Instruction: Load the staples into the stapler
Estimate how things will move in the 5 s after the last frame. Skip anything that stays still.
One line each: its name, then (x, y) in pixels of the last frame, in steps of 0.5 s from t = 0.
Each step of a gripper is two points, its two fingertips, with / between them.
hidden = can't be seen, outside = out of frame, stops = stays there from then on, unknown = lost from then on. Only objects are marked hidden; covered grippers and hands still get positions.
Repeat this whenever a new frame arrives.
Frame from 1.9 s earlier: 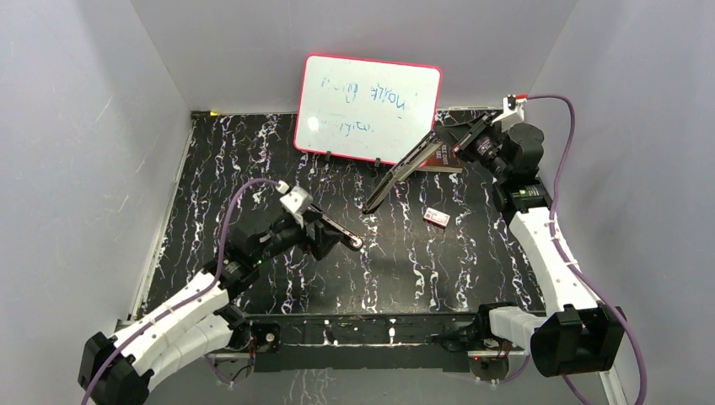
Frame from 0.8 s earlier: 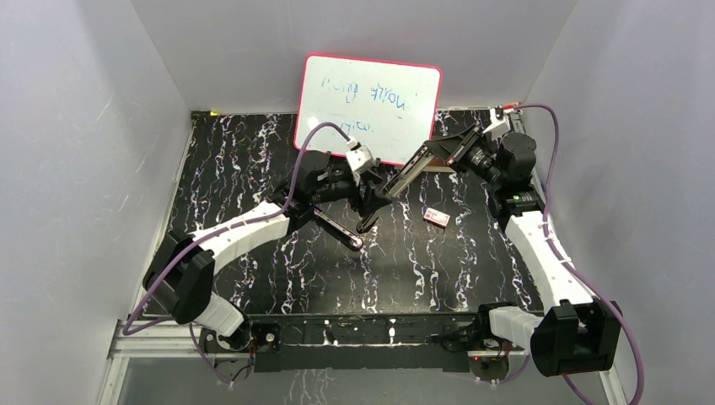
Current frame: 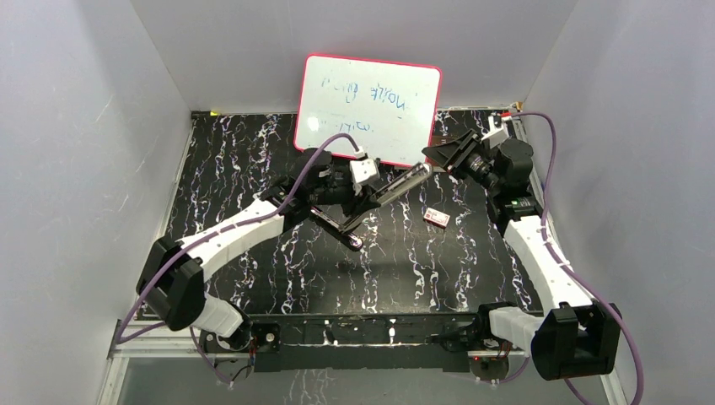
beige stapler: (387, 196) (365, 221) (344, 246) (325, 268) (325, 267) (325, 267) (325, 267) (322, 263) (313, 248) (307, 239) (305, 237)
robot's left gripper: (380, 196)/(382, 204) (350, 225)/(351, 234) (331, 258)/(329, 267) (325, 263)/(323, 273) (329, 232)/(333, 260) (269, 182)/(303, 191) (256, 184)/(290, 185) (251, 185)/(286, 184) (246, 179)/(282, 176) stops
robot's right gripper: (424, 149)/(428, 152) (419, 156)/(427, 158) (404, 172)/(412, 172) (389, 189)/(397, 188) (385, 200)/(396, 196) (341, 263)/(346, 248) (335, 272)/(338, 255) (335, 265)/(336, 261) (321, 251)/(323, 248) (314, 243)/(316, 240) (310, 246)/(315, 240)

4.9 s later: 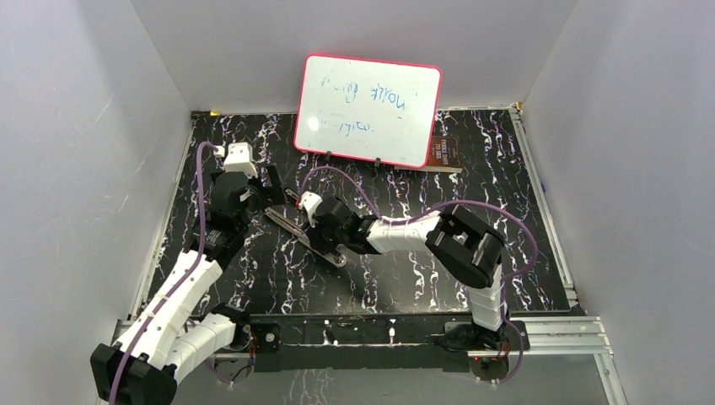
red and white staple box: (437, 217) (437, 217) (437, 217) (437, 217) (437, 217) (437, 217) (435, 218) (422, 217) (388, 208) stops
robot's left gripper: (244, 184)/(280, 180) (244, 184)/(280, 180) (262, 186)/(295, 184) (271, 184)/(304, 183) (273, 187)/(305, 187) (273, 188)/(305, 188) (273, 188)/(305, 188) (273, 188)/(305, 188) (270, 188)/(303, 188) stops
robot's right gripper: (311, 246)/(315, 240) (310, 233)/(318, 224) (403, 180)/(423, 179) (437, 194)/(460, 199) (431, 198)/(456, 209) (426, 208)/(450, 217) (426, 211)/(449, 219) (410, 211)/(432, 216) (373, 203)/(396, 208) (374, 211)/(400, 210) (370, 210)/(393, 202)

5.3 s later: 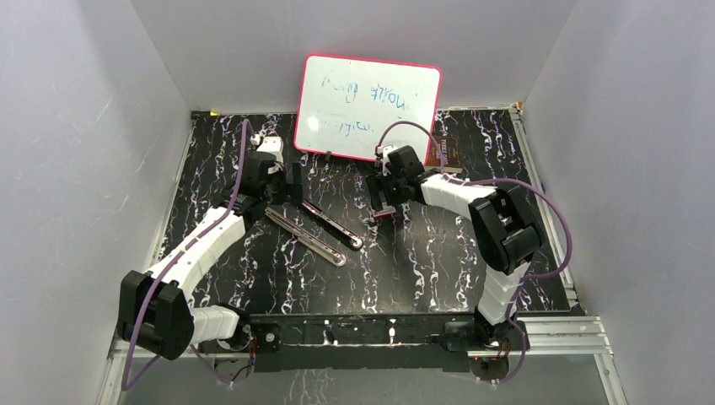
red and white staple box: (384, 211) (383, 209) (383, 211) (384, 216) (380, 216) (373, 217) (366, 214) (360, 216) stops
robot's left gripper: (267, 189)/(300, 189) (267, 189)/(300, 189) (268, 189)/(301, 189) (270, 190)/(303, 190) (273, 189)/(305, 189) (285, 182)/(316, 181) (306, 182)/(332, 177) (330, 186)/(335, 181) (339, 190)/(342, 188) (345, 201)/(349, 198) (346, 203)/(351, 200)
robot's right gripper: (372, 206)/(394, 198) (364, 203)/(384, 195) (366, 208)/(387, 201) (371, 219)/(391, 213) (372, 224)/(390, 215) (376, 224)/(386, 218) (366, 220)/(373, 213) (363, 221)/(369, 212) stops

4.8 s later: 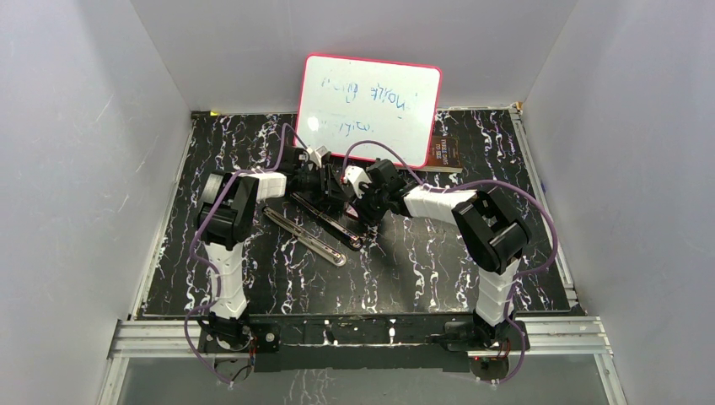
robot's left gripper: (344, 202)/(349, 199) (349, 204)/(354, 202) (350, 205)/(355, 203) (350, 207)/(355, 205) (354, 209)/(359, 207) (355, 209)/(360, 207) (355, 208)/(357, 207) (358, 208)/(358, 208) (359, 207)/(359, 207) (351, 204)/(352, 204) (349, 203)/(349, 202)

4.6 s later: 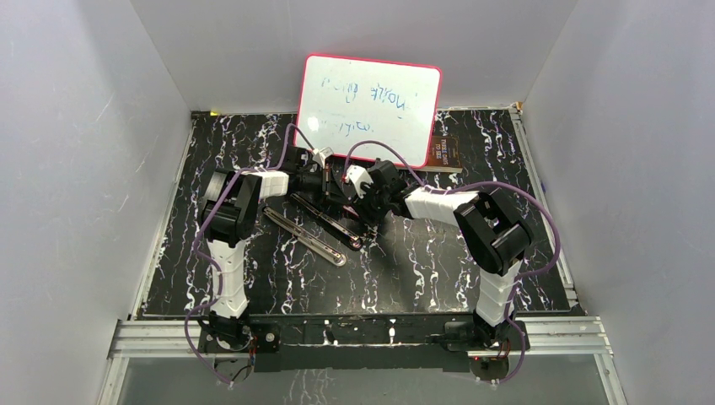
robot's right gripper: (362, 220)/(371, 208) (363, 220)/(370, 209) (363, 220)/(371, 208) (375, 209)/(392, 206) (369, 202)/(384, 206) (364, 199)/(375, 203) (365, 200)/(370, 202) (370, 202)/(372, 202) (370, 204)/(371, 204) (369, 205)/(369, 205) (379, 204)/(379, 204)

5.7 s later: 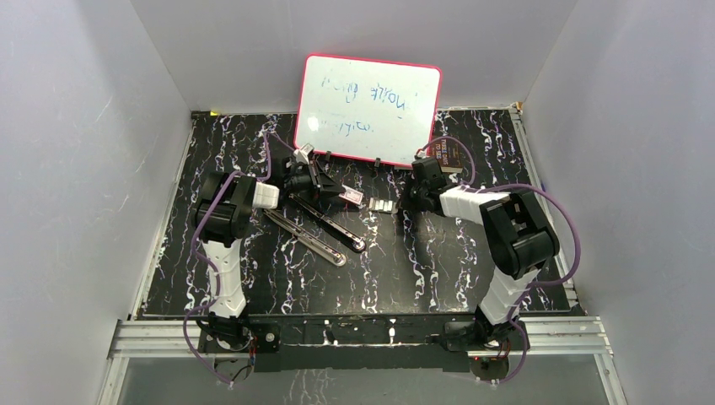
robot's left gripper: (345, 191)/(346, 190) (338, 194)/(344, 187) (324, 189)/(337, 181) (307, 180)/(324, 176) (300, 180)/(319, 177) stops
robot's right gripper: (398, 206)/(398, 206) (402, 211)/(402, 211) (402, 212)/(402, 212) (402, 207)/(402, 207) (400, 200)/(400, 200) (399, 198)/(403, 197) (389, 198)/(395, 196) (384, 208)/(390, 205) stops

